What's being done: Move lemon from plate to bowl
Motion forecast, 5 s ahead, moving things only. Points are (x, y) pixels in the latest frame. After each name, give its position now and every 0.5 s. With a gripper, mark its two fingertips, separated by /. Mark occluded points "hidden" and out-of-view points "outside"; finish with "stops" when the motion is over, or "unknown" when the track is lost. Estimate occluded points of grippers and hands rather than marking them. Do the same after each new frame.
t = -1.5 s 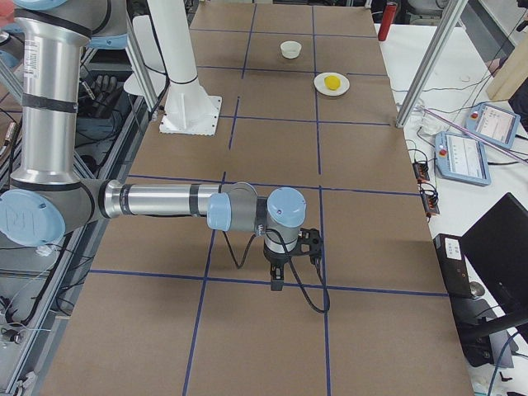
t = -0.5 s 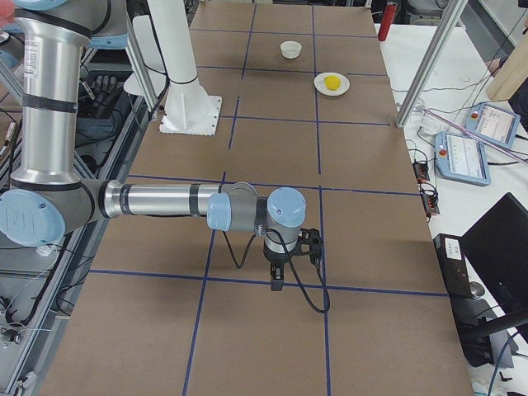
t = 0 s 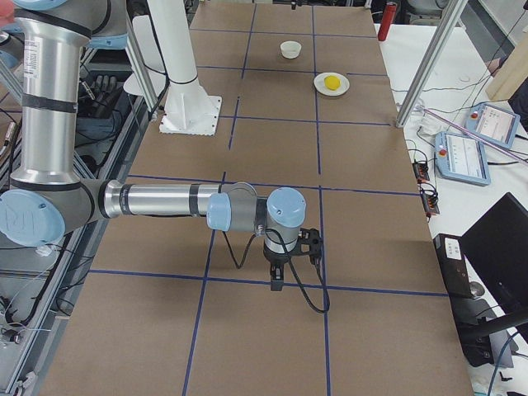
yellow lemon: (332, 82) (332, 82) (332, 82) (332, 82) (332, 82) (332, 82) (332, 82) (333, 82) (333, 81) (329, 71) (318, 58)
robot's left gripper: (298, 9)/(292, 12) (314, 40)/(304, 45) (327, 68)/(316, 75) (329, 77)/(319, 85) (332, 76)/(322, 84) (336, 76)/(326, 85) (334, 80)/(325, 88) (334, 81)/(326, 90) (334, 83)/(328, 89) (332, 74)/(325, 79) (309, 50)/(304, 56)

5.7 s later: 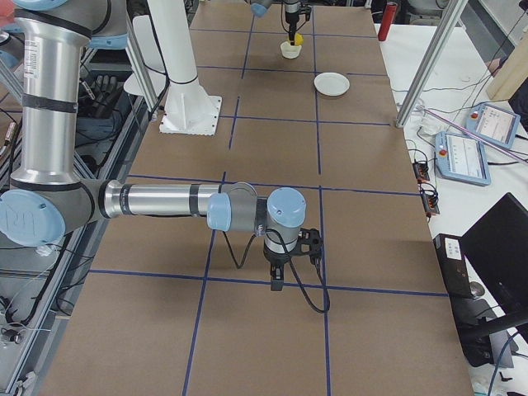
robot's left gripper: (293, 41)/(292, 48) (292, 43)/(291, 49) (291, 40)/(290, 49) (292, 26)/(288, 34) outside outside outside stops

